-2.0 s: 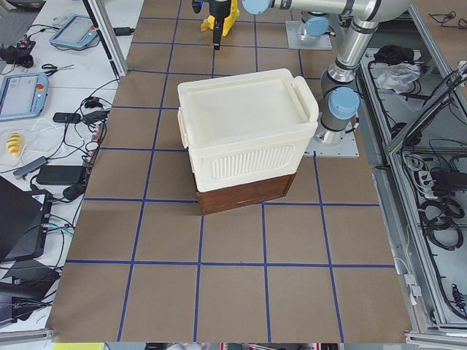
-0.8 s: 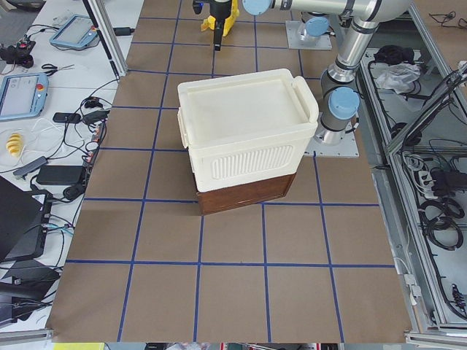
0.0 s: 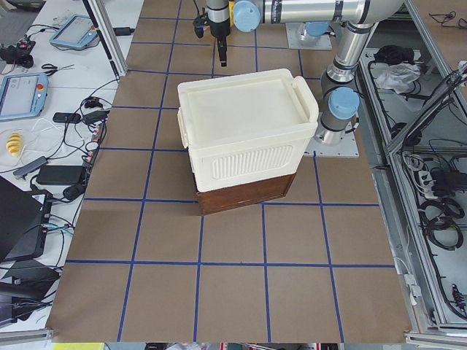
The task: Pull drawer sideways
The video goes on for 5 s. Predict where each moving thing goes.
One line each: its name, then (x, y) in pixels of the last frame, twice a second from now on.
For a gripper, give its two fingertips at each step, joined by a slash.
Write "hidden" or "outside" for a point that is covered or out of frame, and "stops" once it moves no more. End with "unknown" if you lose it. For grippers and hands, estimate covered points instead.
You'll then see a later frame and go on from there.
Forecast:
black robot gripper: (224, 66)/(223, 63) (227, 81)/(225, 78) (229, 96)/(227, 93) (230, 108)/(228, 105) (229, 112)/(226, 109) (227, 115)/(224, 112) (226, 118)/(223, 115) (226, 120)/(223, 117) stops

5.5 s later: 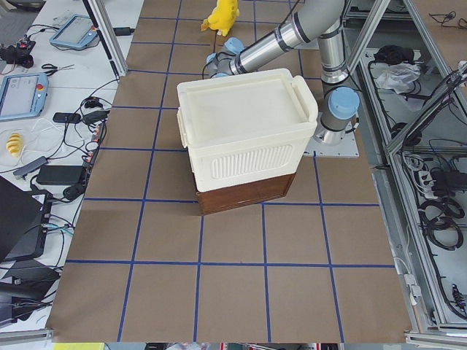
black robot gripper: (224, 124)/(221, 121) (225, 121)/(222, 118) (225, 117)/(223, 114) (225, 115)/(223, 112) (225, 112)/(222, 109) (224, 109)/(221, 106) (224, 106)/(221, 103) (224, 104)/(221, 101) (224, 102)/(221, 99) stops

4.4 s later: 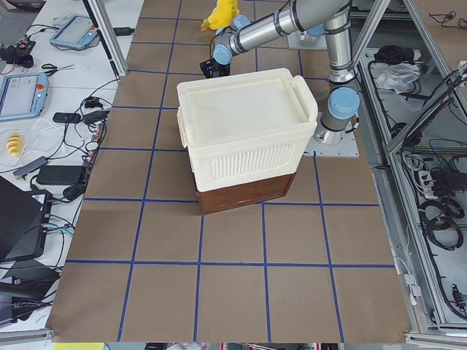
black robot gripper: (224, 101)/(221, 98) (225, 100)/(222, 97) (225, 99)/(222, 96) (226, 97)/(223, 94) (226, 97)/(223, 94) (226, 96)/(223, 93) (225, 91)/(223, 88) (224, 82)/(222, 79) (222, 73)/(221, 70) (221, 61)/(220, 58) (220, 50)/(220, 47)

